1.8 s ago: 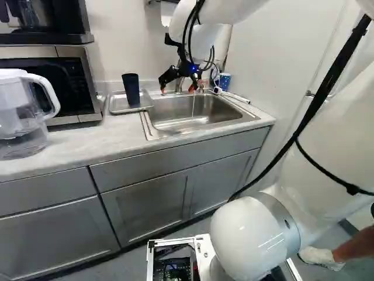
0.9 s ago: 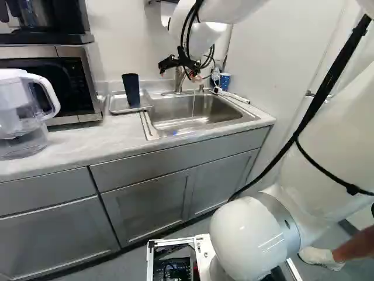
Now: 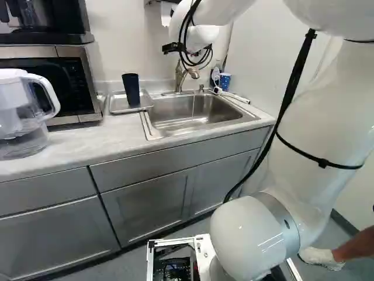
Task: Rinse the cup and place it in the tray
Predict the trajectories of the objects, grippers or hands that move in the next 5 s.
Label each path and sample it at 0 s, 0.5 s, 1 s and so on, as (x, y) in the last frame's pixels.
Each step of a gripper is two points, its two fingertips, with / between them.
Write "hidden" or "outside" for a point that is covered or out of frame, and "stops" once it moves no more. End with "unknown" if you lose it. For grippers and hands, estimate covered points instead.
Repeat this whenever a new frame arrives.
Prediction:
black gripper with orange tips: (166, 53)/(191, 56) (165, 50)/(189, 53) (159, 50)/(183, 52) (157, 53)/(181, 55) (156, 56)/(180, 58) (156, 60)/(180, 61) (160, 60)/(183, 61) (155, 61)/(181, 62) (155, 65)/(181, 66) (162, 75)/(188, 76) (169, 85)/(196, 85)

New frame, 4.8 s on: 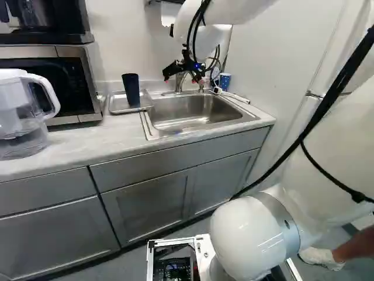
metal faucet lever: (180, 64) (180, 64) (180, 64) (180, 64) (180, 64) (187, 63) (195, 63) stops
black gripper with orange tips: (166, 81)/(193, 82) (174, 89)/(201, 90) (178, 94)/(206, 94) stops

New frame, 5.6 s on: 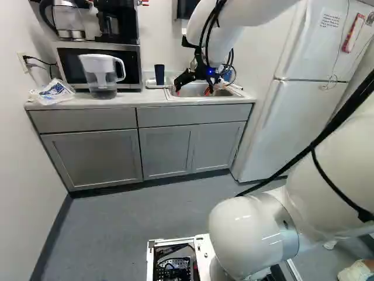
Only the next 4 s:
black gripper with orange tips: (178, 94)/(206, 94) (179, 97)/(206, 97) (180, 100)/(207, 100) (182, 105)/(209, 106) (185, 111)/(211, 112) (188, 118)/(214, 120) (190, 124)/(215, 126) (190, 127)/(216, 129) (191, 131)/(217, 133)

